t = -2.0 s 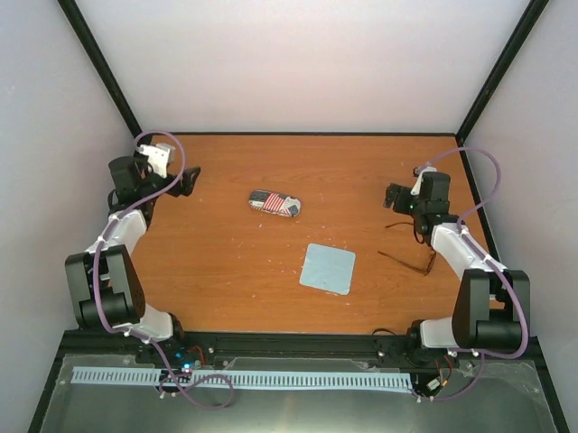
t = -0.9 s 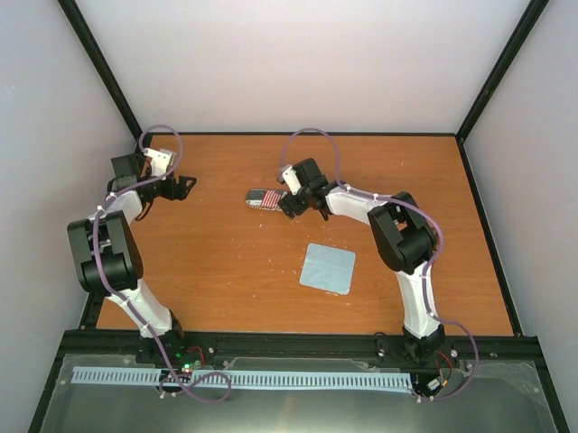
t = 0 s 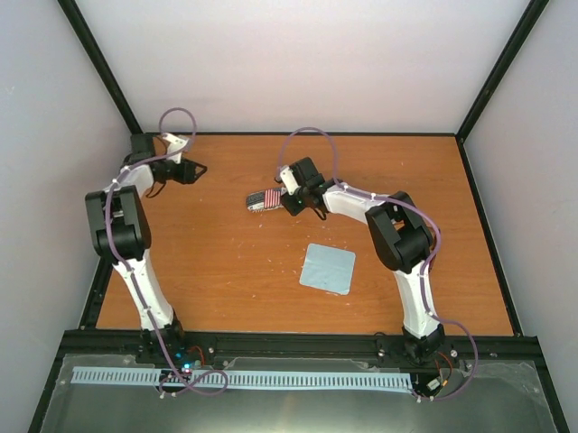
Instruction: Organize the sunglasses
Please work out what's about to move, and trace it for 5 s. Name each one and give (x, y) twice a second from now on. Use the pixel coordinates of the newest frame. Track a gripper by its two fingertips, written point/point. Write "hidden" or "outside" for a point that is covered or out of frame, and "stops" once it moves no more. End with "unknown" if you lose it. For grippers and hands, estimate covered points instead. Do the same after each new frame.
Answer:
flag-patterned glasses case: (272, 198) (272, 198) (272, 201) (270, 202) (277, 207) (284, 216) (284, 216) (284, 217) (285, 221) stops
robot's left gripper: (194, 164)/(207, 169) (233, 180)/(244, 186) (251, 190)/(260, 197) (254, 189)/(264, 197) (277, 188)/(286, 198) (265, 170)/(280, 184) (240, 196)/(246, 201) (252, 221)/(257, 227) (257, 223)/(262, 228) (259, 215)/(264, 221) (258, 214)/(262, 220)
robot's right gripper: (282, 204)/(292, 196) (287, 207)/(296, 201) (284, 211)/(293, 206) (276, 216)/(284, 211) (265, 232)/(273, 226) (275, 213)/(290, 196) (292, 171)/(297, 167) (286, 187)/(289, 184) (291, 208)/(298, 203) (286, 211)/(304, 198) (278, 231)/(295, 214)

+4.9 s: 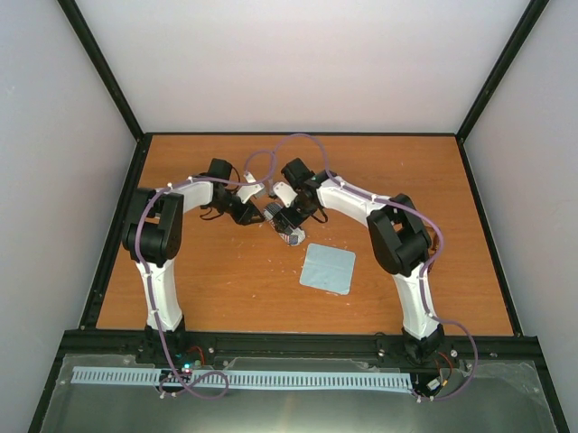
flag-patterned glasses case: (284, 224) (284, 224) (285, 223) (288, 218) (289, 212) (287, 212) (289, 207) (289, 207) (288, 207) (288, 207) (294, 205)
robot's left gripper: (258, 214)/(263, 220) (257, 213)/(262, 219) (257, 212)/(263, 219) (256, 213)/(266, 224) (263, 209)/(272, 218) (269, 203)/(276, 211) (270, 201)/(277, 208) (271, 202)/(277, 208) (269, 202)/(277, 208) (264, 195)/(277, 205) (253, 189)/(267, 198)
robot's right gripper: (277, 231)/(294, 214) (278, 232)/(293, 215) (281, 229)/(291, 218) (283, 224)/(294, 215) (284, 215)/(295, 211) (281, 215)/(292, 212) (284, 208)/(294, 205) (285, 208)/(295, 206) (281, 208)/(290, 206) (288, 204)/(295, 204) (294, 200)/(301, 203)

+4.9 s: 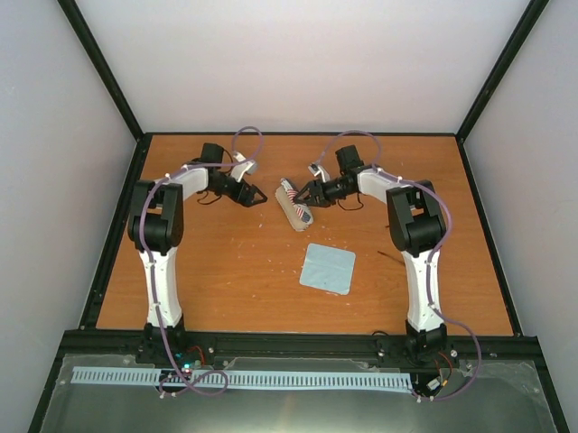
robot's left gripper: (253, 191)/(267, 200) (254, 188)/(267, 197) (258, 189)/(270, 197) (270, 184)/(280, 191) (280, 186)/(285, 190) (284, 192)/(284, 192) (278, 199)/(278, 199) (271, 193)/(272, 193) (270, 192)/(271, 192) (270, 193)/(271, 193) (262, 189)/(278, 191)
robot's right gripper: (294, 201)/(301, 203) (295, 199)/(302, 202) (295, 199)/(304, 202) (295, 197)/(304, 200) (296, 198)/(304, 200) (297, 199)/(308, 201) (310, 189)/(329, 190) (314, 222)/(331, 222) (312, 215)/(323, 217) (308, 209)/(314, 210) (314, 209)/(314, 209)

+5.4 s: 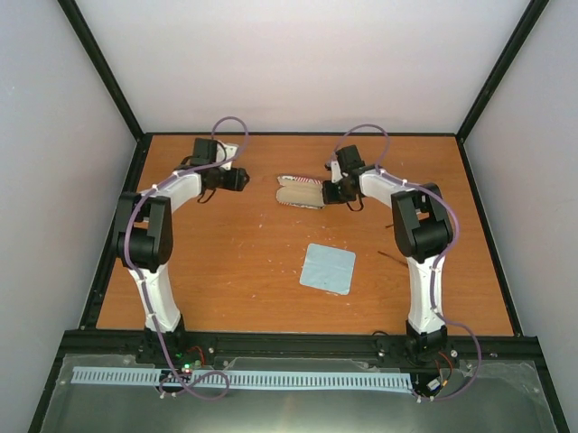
robot's left gripper: (231, 176)/(248, 179) (221, 181)/(238, 183) (221, 181)/(238, 183) (223, 174)/(239, 176) (236, 175)/(246, 179) (250, 176)/(258, 180) (267, 178)/(274, 182) (265, 188)/(273, 191) (256, 186)/(268, 191) (263, 174)/(271, 182) (267, 193)/(274, 201)
robot's right gripper: (324, 199)/(325, 199) (318, 201)/(324, 200) (321, 205)/(330, 203) (329, 202)/(345, 200) (342, 200)/(347, 199) (335, 217)/(337, 217) (330, 209)/(332, 209) (329, 202)/(331, 202) (331, 199)/(338, 199) (348, 221)/(359, 221) (352, 250)/(362, 250)

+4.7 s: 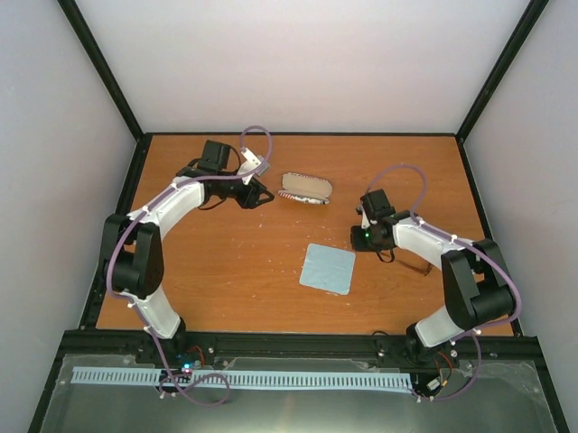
light blue cleaning cloth: (327, 269) (327, 269) (327, 269) (327, 269) (327, 269) (327, 269) (327, 269) (327, 269) (325, 262) (325, 246) (323, 246)
robot's left gripper: (266, 190)/(273, 198) (268, 196)/(275, 203) (276, 204)/(282, 212) (288, 220)/(293, 227) (299, 237)/(303, 244) (305, 241)/(309, 249) (311, 245)/(313, 249) (312, 246)/(312, 246) (311, 239)/(311, 240) (309, 222)/(309, 222) (306, 225)/(306, 226)
robot's right gripper: (354, 243)/(362, 243) (350, 255)/(359, 254) (346, 252)/(349, 252) (347, 253)/(347, 253) (347, 253)/(347, 253) (346, 253)/(347, 253) (346, 253)/(347, 253) (345, 253)/(345, 253) (346, 247)/(346, 247) (344, 230)/(345, 230) (339, 235)/(340, 235)

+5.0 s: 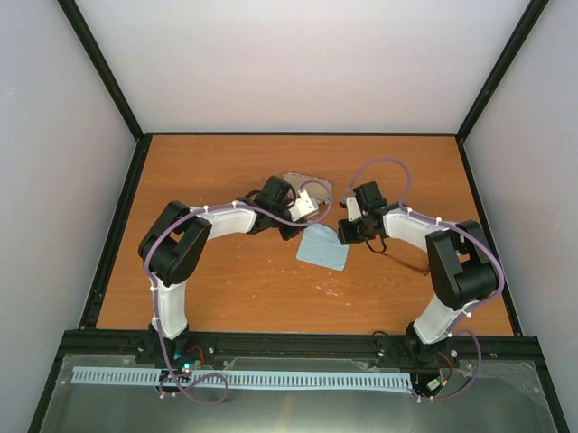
robot's left gripper: (306, 225)/(306, 225) (306, 219)/(310, 226) (307, 216)/(312, 226) (310, 221)/(311, 225) (308, 227)/(309, 227) (309, 223)/(309, 223) (306, 233)/(306, 234) (305, 246)/(305, 246) (301, 249)/(302, 254) (296, 241)/(301, 253) (286, 214)/(293, 225)
robot's right gripper: (340, 236)/(340, 236) (340, 236)/(340, 236) (340, 236)/(340, 236) (340, 236)/(340, 236) (339, 235)/(340, 235) (339, 240)/(339, 239) (338, 248)/(339, 248) (338, 253)/(338, 253) (333, 256)/(339, 255) (337, 252)/(350, 251) (339, 251)/(352, 250)

